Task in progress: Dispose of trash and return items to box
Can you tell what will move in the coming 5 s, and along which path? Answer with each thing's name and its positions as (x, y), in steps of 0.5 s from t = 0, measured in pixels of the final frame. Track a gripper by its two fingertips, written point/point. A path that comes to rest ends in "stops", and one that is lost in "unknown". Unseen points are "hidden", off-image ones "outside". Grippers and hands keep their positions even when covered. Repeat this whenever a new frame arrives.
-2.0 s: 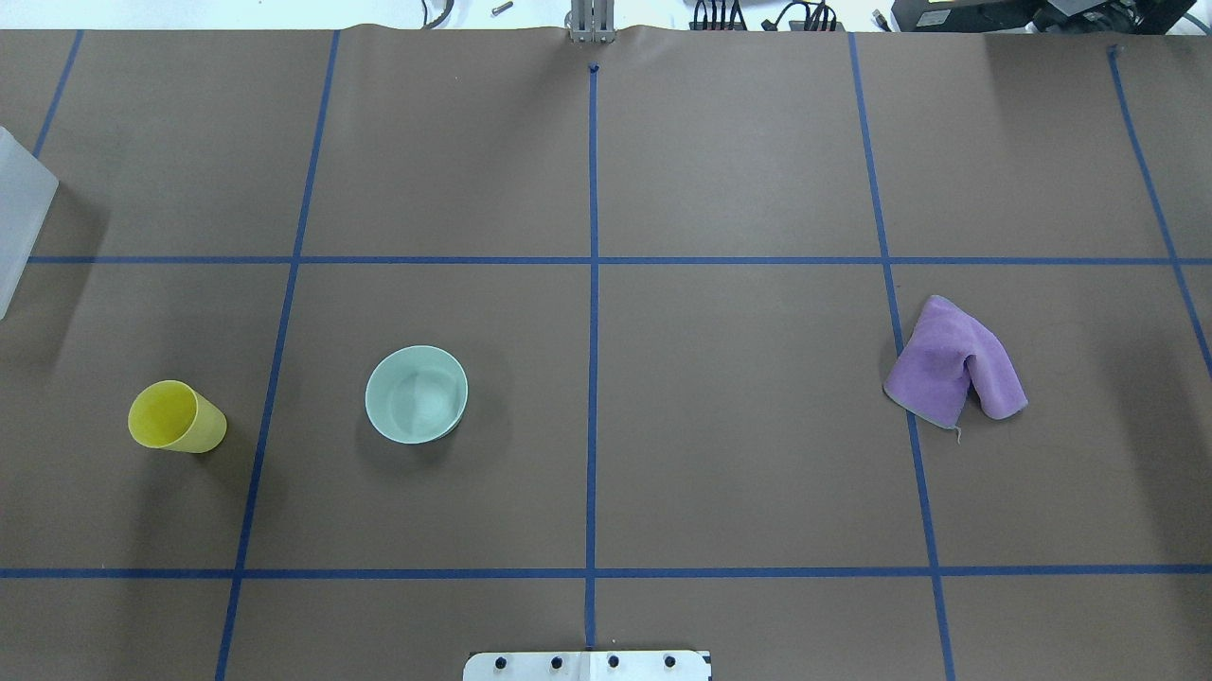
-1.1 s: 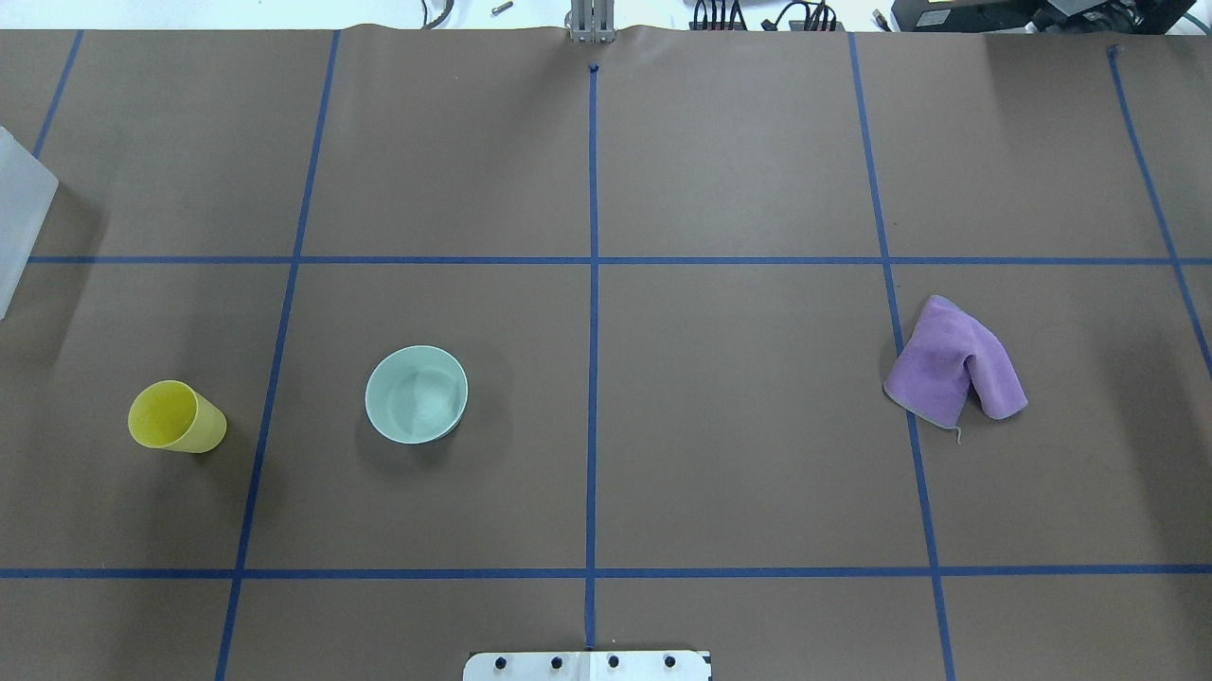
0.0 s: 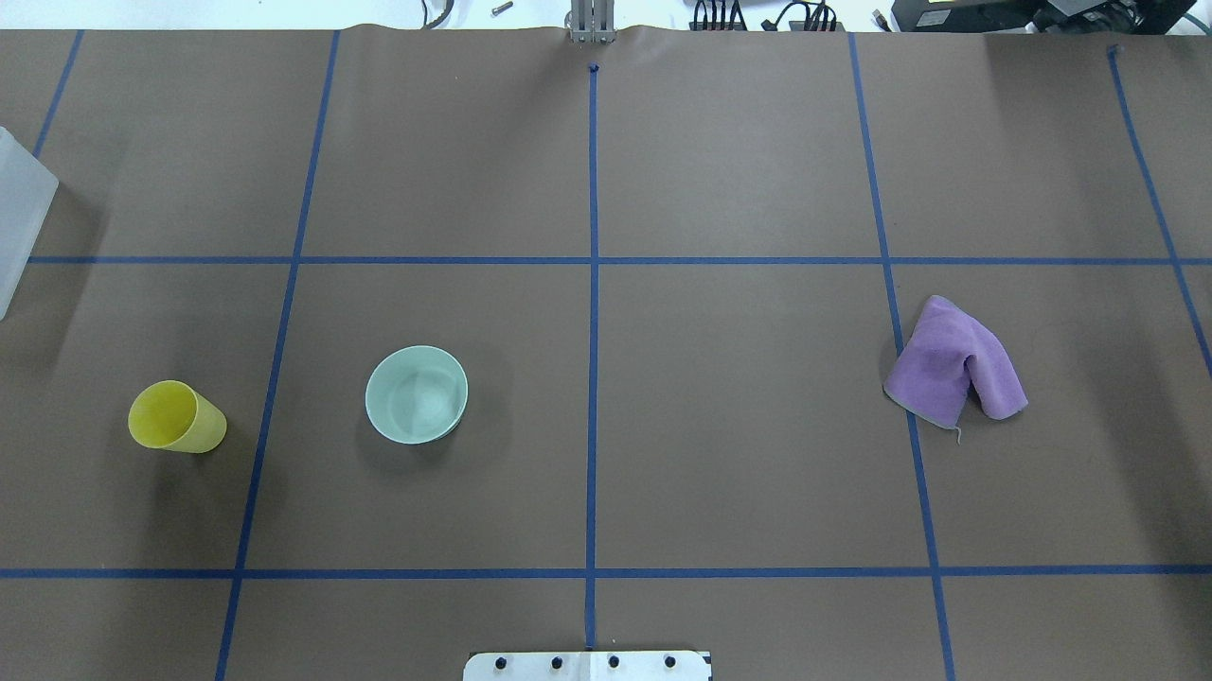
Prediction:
yellow cup: (176, 416) (176, 416) (176, 416) (161, 404) (103, 358) (66, 329) hidden hidden hidden hidden hidden
left gripper: outside (113, 364)/(111, 377) (163, 398)/(160, 411) (158, 399)/(154, 411) (90, 351)/(86, 364) (45, 320)/(42, 333) outside outside outside outside outside

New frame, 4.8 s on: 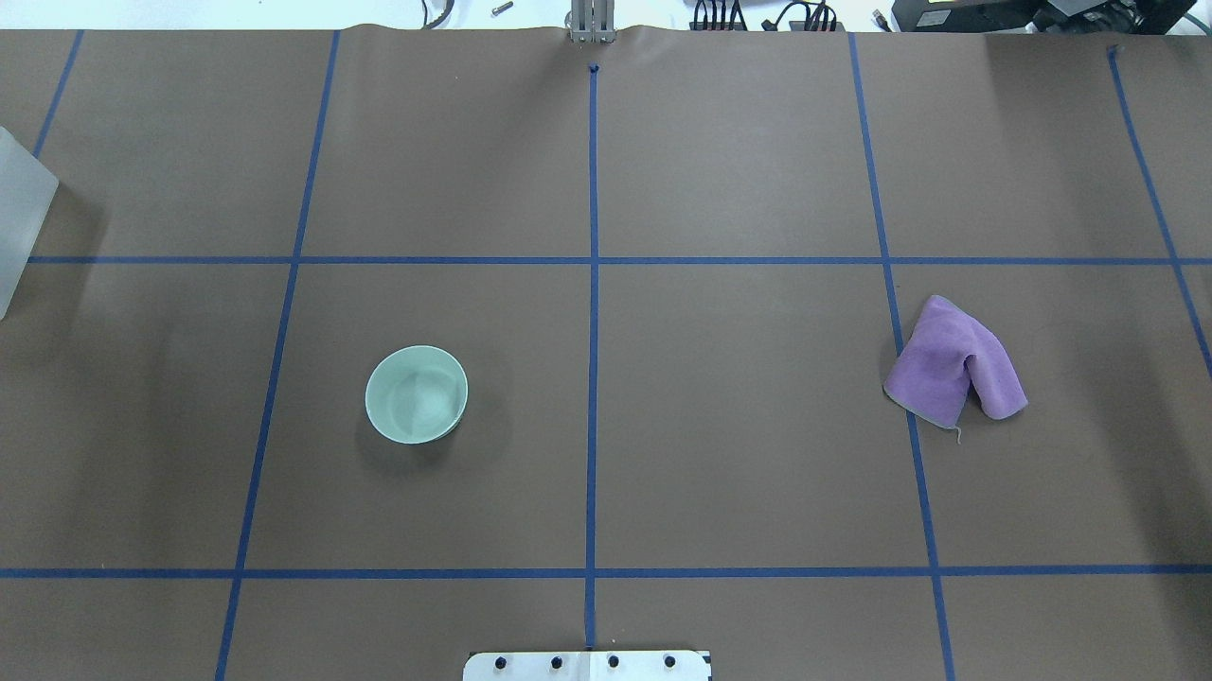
pale green bowl: (417, 395) (417, 395) (417, 395) (417, 395) (417, 395) (429, 397) (418, 365) (276, 279) (106, 204) hidden hidden
left gripper: outside outside outside (333, 315)/(330, 337) (414, 358)/(411, 377) (422, 376)/(419, 395) (392, 345)/(387, 364) (238, 262)/(233, 280) (63, 193)/(59, 206) outside outside

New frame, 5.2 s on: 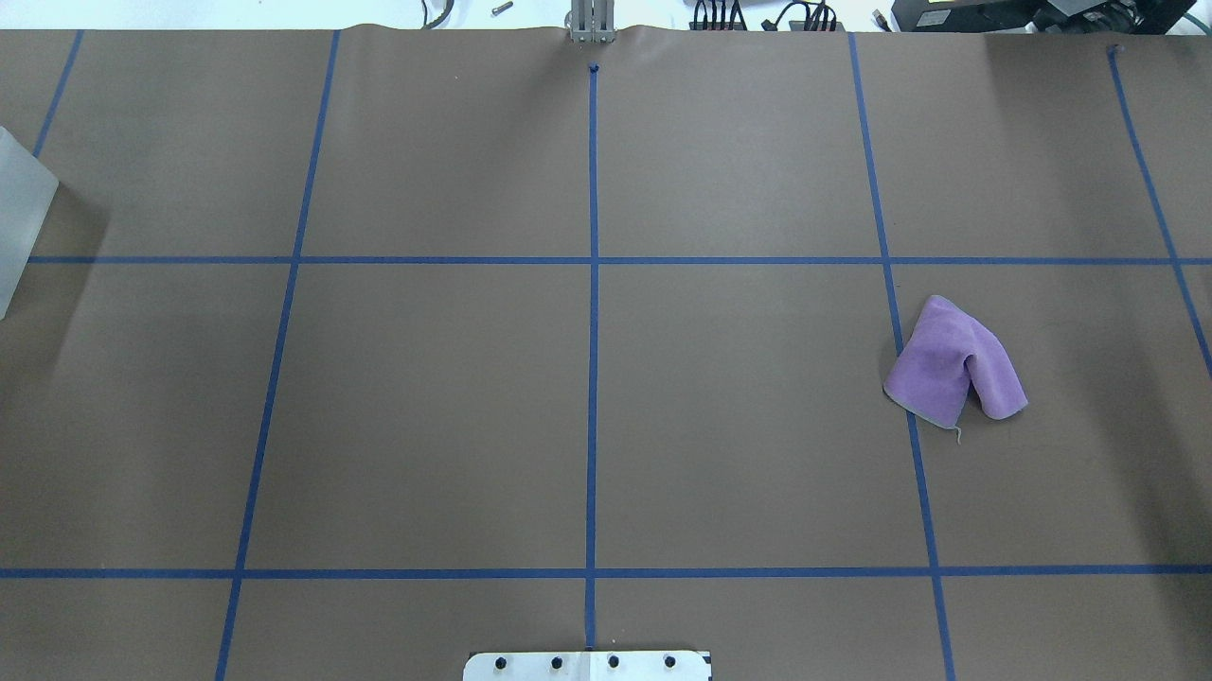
purple cloth: (954, 363) (954, 363) (954, 363) (954, 363) (954, 363) (954, 363) (954, 361) (954, 352) (954, 343) (1030, 308) (1174, 280)
right gripper: outside outside outside outside outside (1046, 249)/(1040, 269) (942, 288)/(941, 307) (954, 297)/(953, 314) (966, 306)/(966, 322) (1064, 270)/(1064, 288) outside

